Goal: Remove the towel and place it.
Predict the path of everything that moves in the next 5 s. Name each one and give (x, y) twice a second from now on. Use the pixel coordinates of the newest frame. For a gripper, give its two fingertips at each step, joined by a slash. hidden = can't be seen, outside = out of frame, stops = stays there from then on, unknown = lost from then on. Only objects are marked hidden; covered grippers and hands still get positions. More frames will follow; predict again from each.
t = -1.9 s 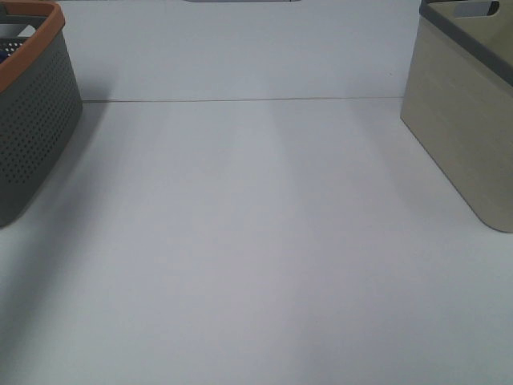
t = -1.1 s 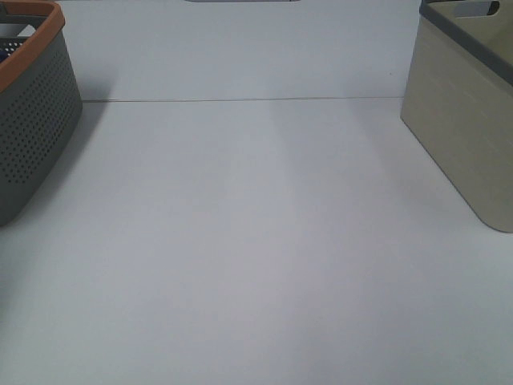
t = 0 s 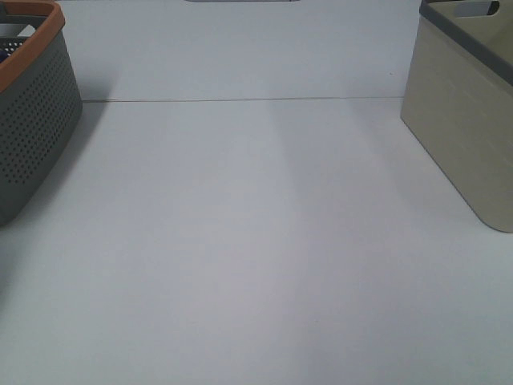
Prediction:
brown towel: hidden hidden hidden hidden hidden hidden hidden hidden (50, 58) (184, 80) (184, 86)
right gripper: outside outside outside outside outside outside outside outside outside (430, 183)/(469, 134) (375, 131)/(409, 94)

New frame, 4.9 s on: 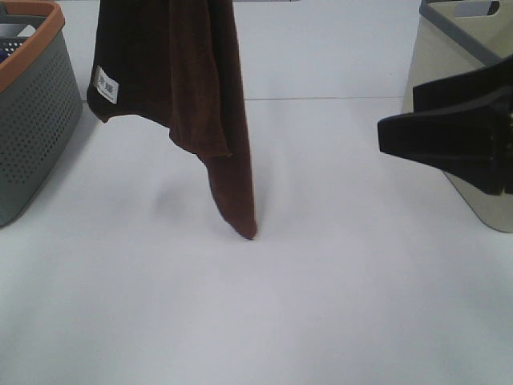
brown towel: (181, 84) (204, 99) (240, 94) (258, 89) (259, 89) (258, 90) (256, 91) (255, 91) (253, 87) (227, 87) (221, 82)
right gripper: (380, 136)/(414, 99) (345, 97)/(375, 67) (322, 98)/(339, 77) (278, 95)/(305, 69) (265, 114)/(286, 94) (260, 137)/(271, 127) (261, 144)/(265, 140) (276, 130)/(279, 126) (311, 84)/(314, 80) (354, 43)/(356, 39) (333, 12)/(337, 9)

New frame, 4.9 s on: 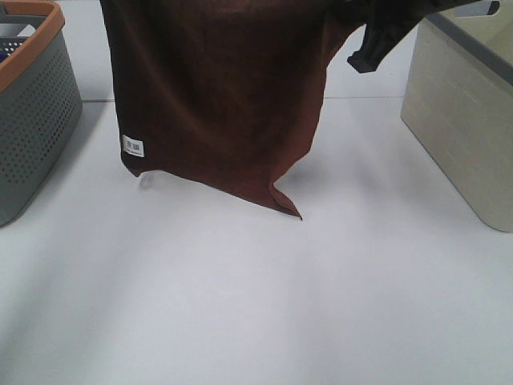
brown towel: (222, 87) (211, 55) (230, 73) (235, 148) (252, 177) (255, 199) (256, 218) stops
left gripper: outside outside (139, 41)/(143, 39) (143, 118)/(148, 118) (138, 197)/(144, 198) (131, 216)/(137, 218) (124, 232)/(132, 236) (120, 229)/(139, 242) (123, 203)/(154, 215) (104, 129)/(150, 137) outside
right gripper: (333, 12)/(337, 9) outside (330, 51)/(333, 50) (348, 138)/(352, 139) (366, 185)/(373, 185) (367, 222)/(384, 217) (367, 253)/(393, 245) (362, 252)/(393, 247) (351, 220)/(390, 220) (331, 129)/(375, 139) outside

